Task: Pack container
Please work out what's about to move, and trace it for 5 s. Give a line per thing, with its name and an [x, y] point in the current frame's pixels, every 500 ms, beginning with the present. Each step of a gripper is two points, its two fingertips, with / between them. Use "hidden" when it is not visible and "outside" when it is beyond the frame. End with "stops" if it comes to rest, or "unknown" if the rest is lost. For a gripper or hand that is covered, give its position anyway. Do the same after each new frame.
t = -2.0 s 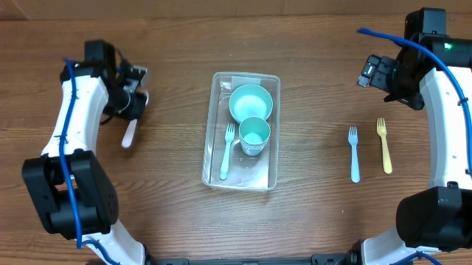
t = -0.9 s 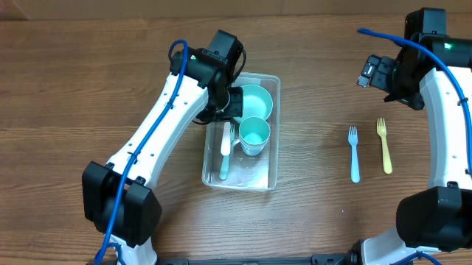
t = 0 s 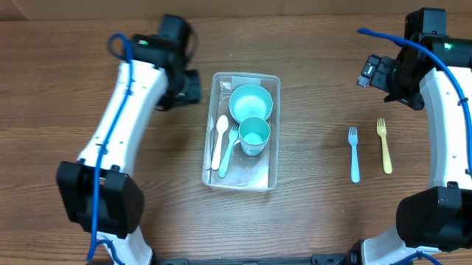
robot's left gripper: [182, 103]/[197, 100] [123, 106]/[159, 94] stops
robot's right gripper: [363, 83]/[401, 98] [363, 83]/[401, 98] [363, 83]/[401, 98] [360, 124]/[400, 139] [341, 146]/[375, 157] [342, 141]/[374, 149] [340, 147]/[370, 153] [344, 149]/[362, 152] [354, 148]/[356, 149] [346, 148]/[361, 151] [352, 155]/[355, 156]

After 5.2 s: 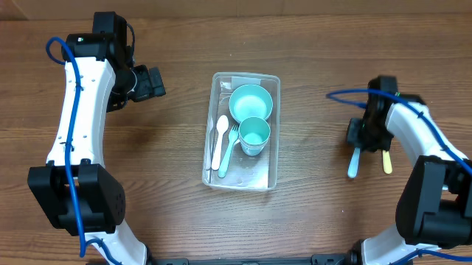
light blue plastic fork: [358, 149] [308, 143] [259, 138] [231, 140] [233, 148] stops
robot's right gripper: [357, 144]/[359, 145] [308, 101]/[310, 101] [249, 120]/[251, 120] [223, 124]/[233, 123] [258, 115]/[280, 116] [424, 108]/[465, 134] [392, 138]/[429, 153] [383, 140]/[416, 146] [366, 148]/[400, 150] stops

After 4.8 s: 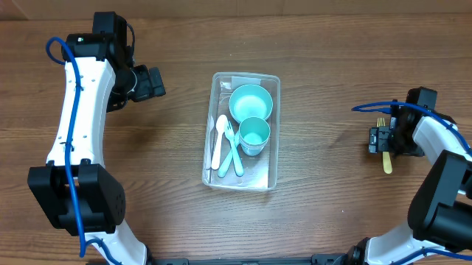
yellow plastic fork: [384, 145] [384, 145] [383, 145] [383, 116] [357, 81] [276, 91] [245, 119] [233, 138] [234, 149] [235, 158] [235, 158]
robot's right gripper: [372, 147]/[404, 149] [372, 148]/[394, 149] [380, 150]/[386, 150] [388, 138]/[391, 139] [351, 80]/[354, 80] [257, 101]/[260, 101] [229, 130]/[232, 129] [223, 133]/[244, 132] [306, 81]/[346, 91] [328, 77]/[367, 89] [328, 77]/[367, 89]

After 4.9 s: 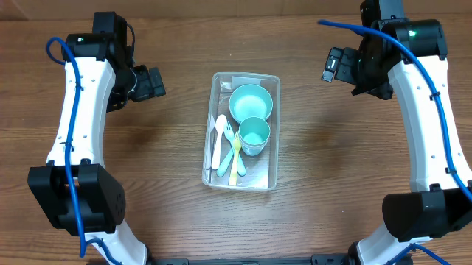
robot's left gripper: [123, 106]/[159, 93] [123, 106]/[159, 93] [123, 106]/[159, 93] [123, 106]/[159, 93] [123, 105]/[159, 93] [123, 105]/[159, 93] [123, 105]/[159, 93] [123, 105]/[159, 93] [95, 98]/[143, 84] [48, 242]/[110, 235] [98, 158]/[144, 155]
robot's right gripper: [328, 77]/[367, 89] [328, 75]/[367, 87] [440, 28]/outside [369, 142]/[420, 135] [345, 143]/[388, 137] [337, 146]/[376, 143] [334, 149]/[373, 146] stops

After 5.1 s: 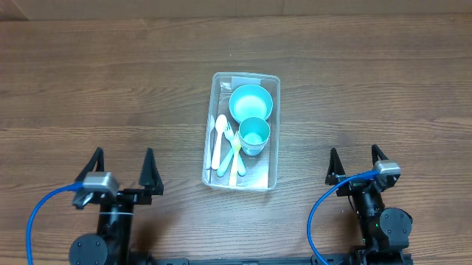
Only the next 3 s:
robot's left gripper: [105, 150]/[151, 150] [125, 153]/[165, 155] [119, 156]/[160, 155] [114, 158]/[155, 154] stops

